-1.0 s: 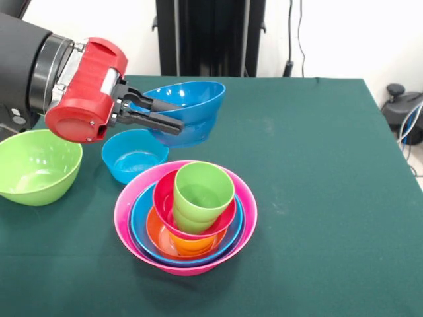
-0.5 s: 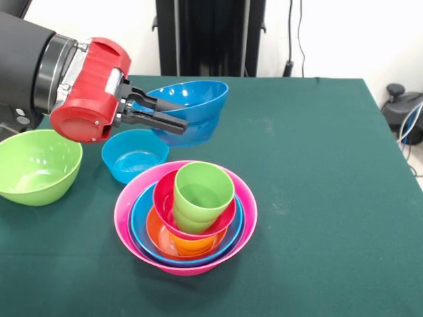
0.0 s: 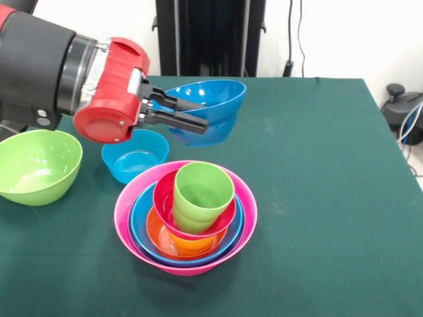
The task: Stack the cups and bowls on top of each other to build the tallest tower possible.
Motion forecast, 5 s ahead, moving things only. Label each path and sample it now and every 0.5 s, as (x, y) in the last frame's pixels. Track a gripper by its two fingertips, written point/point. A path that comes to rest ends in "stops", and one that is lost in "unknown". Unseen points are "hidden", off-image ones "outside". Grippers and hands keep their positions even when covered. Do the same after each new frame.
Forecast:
blue ribbed bowl: (202, 112) (231, 106) (249, 120) (230, 134) (202, 145) (188, 153) (188, 160) (186, 157) (190, 155) (186, 148) (179, 136)
gripper: (214, 110)/(214, 110) (242, 104)/(242, 104) (263, 116)/(263, 116) (243, 132)/(243, 132) (201, 144)/(201, 144) (189, 158)/(189, 158) (190, 170)/(190, 170) (187, 164)/(187, 164) (192, 162)/(192, 162) (189, 156)/(189, 156) (177, 137)/(177, 137)

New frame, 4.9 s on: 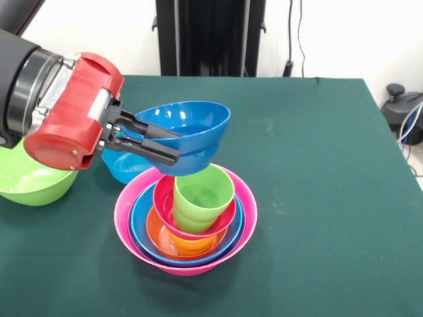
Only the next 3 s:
blue ribbed bowl: (179, 137) (180, 131) (206, 129) (218, 126) (236, 138) (237, 143) (223, 147)
gripper: (176, 135)/(176, 135) (188, 133)/(188, 133) (217, 130)/(217, 130) (231, 132)/(231, 132) (246, 144)/(246, 144) (238, 147)/(238, 147) (220, 153)/(220, 153)

